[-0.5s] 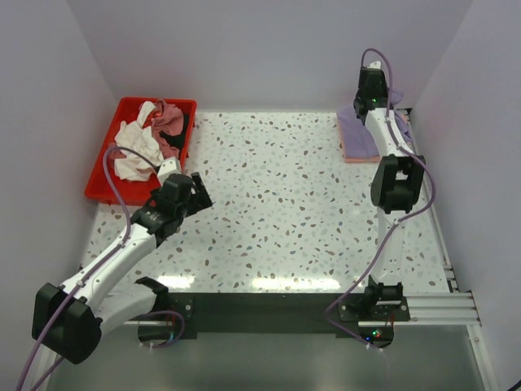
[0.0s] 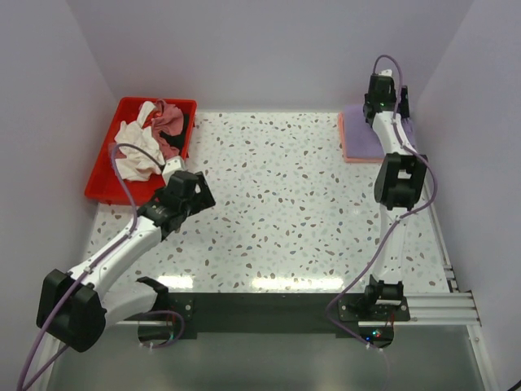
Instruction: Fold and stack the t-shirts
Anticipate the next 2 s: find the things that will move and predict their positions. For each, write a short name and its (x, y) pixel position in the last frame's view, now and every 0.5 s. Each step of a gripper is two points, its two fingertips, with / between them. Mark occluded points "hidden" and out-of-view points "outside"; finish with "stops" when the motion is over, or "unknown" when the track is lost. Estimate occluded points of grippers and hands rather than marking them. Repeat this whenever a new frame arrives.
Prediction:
robot's right gripper: (384, 114)/(407, 111) (379, 115)/(405, 113) (355, 116)/(385, 118) (340, 178)/(367, 184) (336, 186)/(363, 191)

